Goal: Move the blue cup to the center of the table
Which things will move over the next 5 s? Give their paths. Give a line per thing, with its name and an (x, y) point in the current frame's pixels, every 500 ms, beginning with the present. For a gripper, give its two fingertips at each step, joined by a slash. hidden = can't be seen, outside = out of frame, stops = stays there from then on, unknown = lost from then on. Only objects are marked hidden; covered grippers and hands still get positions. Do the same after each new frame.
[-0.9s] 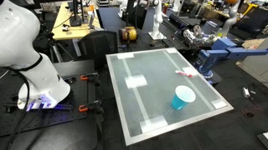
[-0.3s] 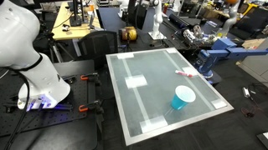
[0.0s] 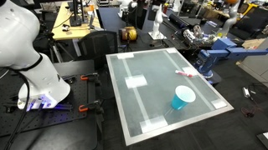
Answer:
blue plastic cup: (183, 97) (183, 97) (183, 97) (183, 97) (183, 97) (183, 97) (183, 97) (183, 97) (181, 98) (176, 99) (175, 96)
gripper: (152, 20)/(140, 16) (181, 35)/(163, 29) (197, 50)/(177, 42) (196, 70)/(178, 59) (191, 80)/(176, 69) (187, 85)/(172, 74) (188, 88)/(173, 77) (184, 95)/(170, 84) (180, 96)/(168, 85) (172, 94)/(168, 90) (171, 91)/(170, 90)

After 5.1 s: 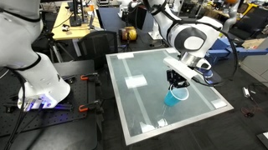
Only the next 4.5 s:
blue plastic cup: (175, 95) (171, 85) (164, 73) (160, 67) (161, 64) stops
gripper: (171, 90)/(170, 90) (167, 80)/(166, 80) (159, 69)/(159, 69) (155, 63)/(155, 63) (156, 61)/(156, 60) (160, 60)/(155, 58) (164, 55)/(153, 52) (163, 50)/(152, 47) (161, 47)/(152, 42) (159, 47)/(151, 43)

